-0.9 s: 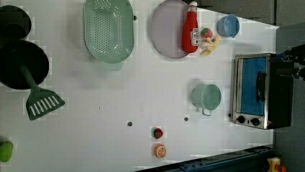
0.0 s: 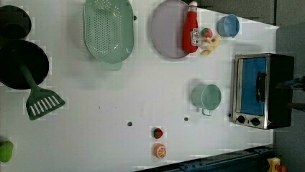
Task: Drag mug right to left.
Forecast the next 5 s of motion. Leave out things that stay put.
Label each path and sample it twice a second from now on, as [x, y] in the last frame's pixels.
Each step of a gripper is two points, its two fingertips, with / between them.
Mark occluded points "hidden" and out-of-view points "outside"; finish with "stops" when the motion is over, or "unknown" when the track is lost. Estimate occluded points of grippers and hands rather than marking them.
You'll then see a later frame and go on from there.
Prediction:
green mug: [207, 98] [207, 98] [207, 98] [206, 98] [205, 98] [201, 98] [192, 98] [180, 99] [167, 98] [152, 97] [138, 98]
black robot gripper: [276, 86]/[287, 105] [225, 95]/[239, 105] [202, 95]/[217, 99] [192, 99]/[204, 99] [192, 99]/[198, 99] [187, 96]/[192, 97] [178, 97]/[183, 97] [166, 96]/[171, 96] [152, 95]/[157, 95] [137, 95]/[142, 96] [122, 95]/[127, 96]

